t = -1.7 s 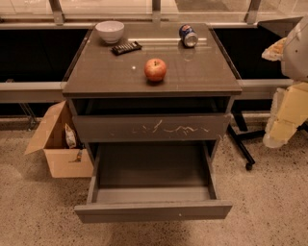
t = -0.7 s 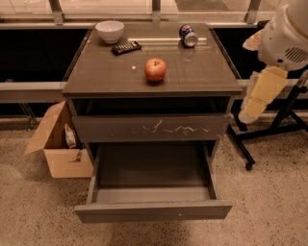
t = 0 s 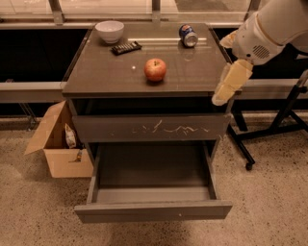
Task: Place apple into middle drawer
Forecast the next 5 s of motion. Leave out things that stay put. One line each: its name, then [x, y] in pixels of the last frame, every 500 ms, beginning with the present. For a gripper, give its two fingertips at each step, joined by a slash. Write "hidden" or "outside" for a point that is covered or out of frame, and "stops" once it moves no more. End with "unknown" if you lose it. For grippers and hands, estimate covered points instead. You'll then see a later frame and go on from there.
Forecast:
red apple: [155, 70] [155, 70] [155, 70] [155, 70] [155, 70] [155, 70] [155, 70] [155, 70] [153, 71] [151, 70] [148, 68]
robot gripper with yellow fingers: [216, 102]/[221, 43] [208, 99]/[214, 44] [197, 96]/[204, 44] [184, 92]/[193, 44] [171, 88]/[182, 45] [163, 88]/[176, 47] [155, 88]/[171, 49] [149, 87]/[165, 53] [148, 82]/[158, 59] [146, 79]/[152, 62] [144, 78]/[149, 57]

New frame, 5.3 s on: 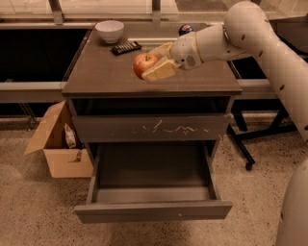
red apple: [146, 66] [141, 72] [135, 79] [131, 89] [132, 107] [134, 122] [137, 129] [144, 147] [149, 160] [153, 167] [154, 170]
robot gripper with yellow fingers: [143, 77]/[146, 54] [139, 84]/[141, 59] [134, 91]/[137, 64] [130, 102]/[132, 74] [130, 121]/[133, 92] [132, 136]/[136, 107] [135, 143]/[138, 115] [142, 160]/[145, 132] [148, 172]/[150, 146] [151, 179]/[153, 154] [152, 182]/[154, 157]

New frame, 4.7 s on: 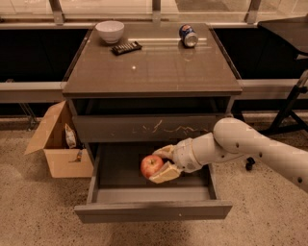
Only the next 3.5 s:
red apple: [153, 167] [155, 172] [159, 176] [164, 179] [167, 179] [170, 176] [173, 178] [176, 181]
robot gripper with yellow fingers: [151, 179]/[153, 154] [153, 184]/[155, 159] [157, 188]/[160, 164] [161, 191]/[164, 168] [165, 189]/[168, 169] [167, 185]/[171, 166] [170, 186]/[176, 162] [171, 189]/[179, 159]

